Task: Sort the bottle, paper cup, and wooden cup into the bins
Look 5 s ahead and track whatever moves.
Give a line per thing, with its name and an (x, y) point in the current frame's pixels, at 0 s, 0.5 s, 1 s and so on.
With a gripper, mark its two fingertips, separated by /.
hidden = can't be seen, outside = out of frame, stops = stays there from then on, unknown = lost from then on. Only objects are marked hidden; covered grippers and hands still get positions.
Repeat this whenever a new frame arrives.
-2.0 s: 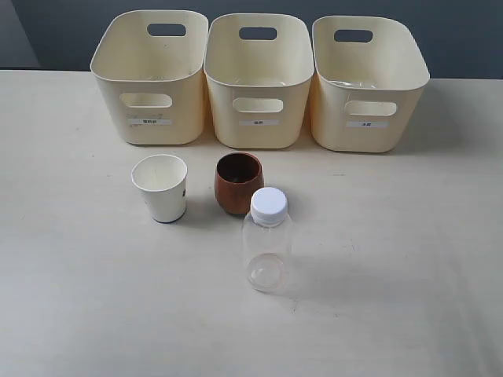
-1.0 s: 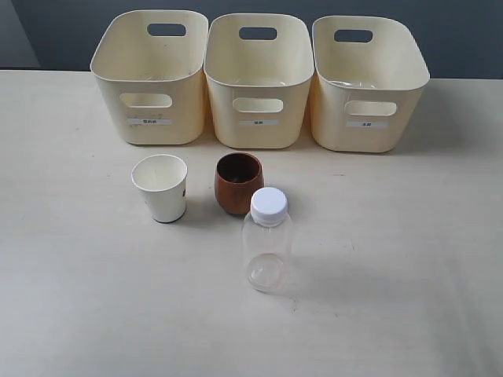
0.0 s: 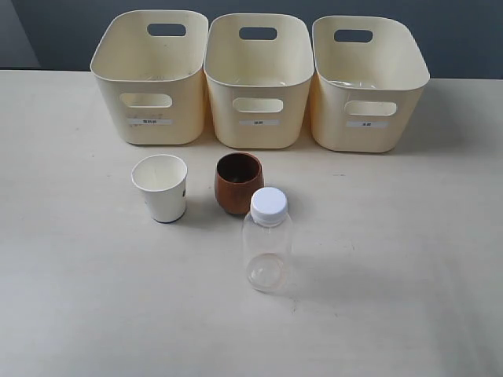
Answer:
robot's right gripper: outside outside outside outside outside outside (240, 105)/(240, 105) (207, 159)/(251, 121) (239, 185)/(283, 152) (238, 215)/(278, 182) (236, 218)/(277, 183)

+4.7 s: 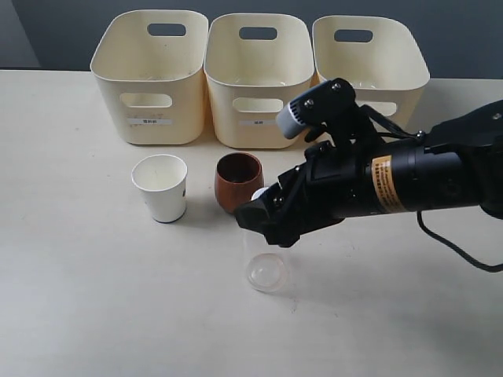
clear plastic bottle with white cap: (267, 241) (267, 241) (267, 241) (267, 242) (266, 243) (265, 240) (258, 210) (243, 135) (197, 50) (160, 19) (160, 24)
robot's right gripper: (236, 218)/(277, 183) (236, 219)/(275, 184) (242, 224)/(281, 189) (246, 220)/(283, 187) (249, 220)/(271, 195) (247, 220)/(268, 193) (246, 202)/(268, 172) (230, 115)/(258, 81) outside outside (151, 7)/outside

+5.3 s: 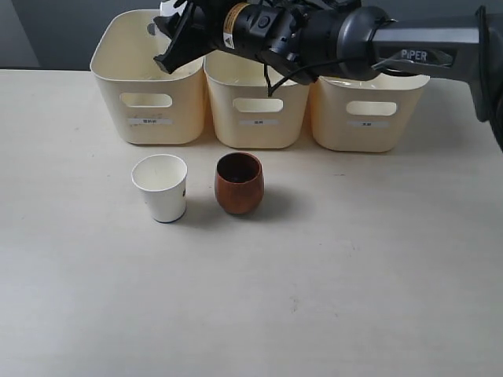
clear plastic bottle with white cap: (167, 36) (171, 48) (171, 49) hidden (147, 88) hidden hidden (145, 86) stops
white paper cup: (161, 188) (161, 188) (161, 188) (161, 188) (161, 188) (161, 188) (161, 188) (161, 188) (162, 187) (166, 186) (167, 179)
robot's right gripper: (159, 25)/(182, 2) (165, 38)/(187, 16) (165, 38)/(190, 17) (133, 57)/(154, 27) (87, 43)/outside (134, 150)/(144, 107) (147, 208)/(151, 169) (146, 218)/(150, 170) (153, 218)/(157, 172) (157, 211)/(159, 191) (164, 202)/(165, 200)

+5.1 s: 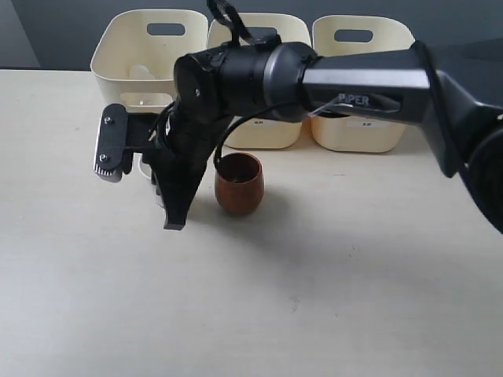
white paper cup: (167, 177) (170, 72) (219, 9) (263, 10) (281, 30) (272, 67) (258, 87) (245, 88) stops
robot's right gripper: (162, 194)/(162, 193) (166, 91)/(166, 90) (215, 14)/(215, 13) (252, 2)/(253, 2) (271, 34)/(271, 33) (254, 56)/(284, 39) (255, 58)/(288, 40) (256, 57)/(284, 22) (251, 164)/(262, 126) (244, 185)/(254, 149) (234, 201)/(242, 166)

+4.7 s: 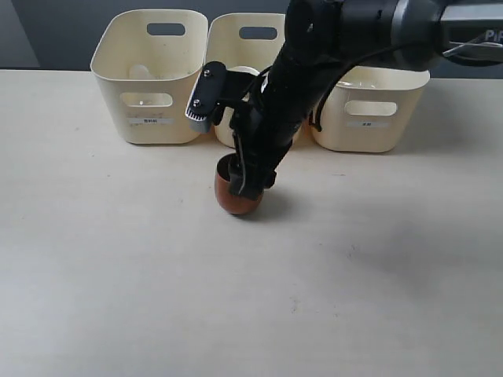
brown wooden cup: (239, 184) (239, 184) (243, 183) (244, 164) (274, 53) (301, 38) (326, 48) (351, 57) (355, 64) (353, 70) (347, 80)
robot's right gripper: (235, 193)/(243, 156) (234, 202)/(242, 167) (237, 204)/(241, 187) (238, 186)/(239, 182) (264, 76)/(266, 70) outside (330, 33)/(334, 30) (335, 54)/(339, 53) (334, 66)/(338, 65) (333, 71)/(337, 70) (323, 86)/(344, 81)

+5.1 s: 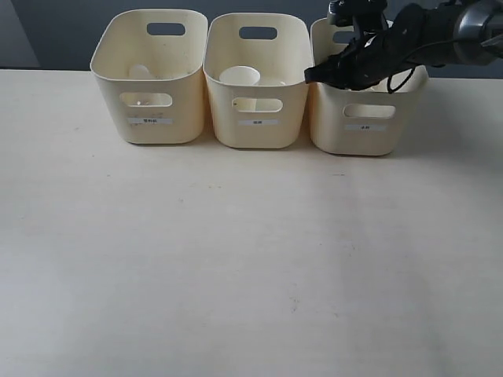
brown wooden cup: (346, 82) (341, 93) (338, 80) (336, 75) (340, 89) (337, 79) (339, 82) (339, 82) (337, 78) (340, 85) (337, 80)
robot's right gripper: (323, 83)/(345, 79) (348, 35)/(361, 32) outside outside outside outside outside outside outside outside outside

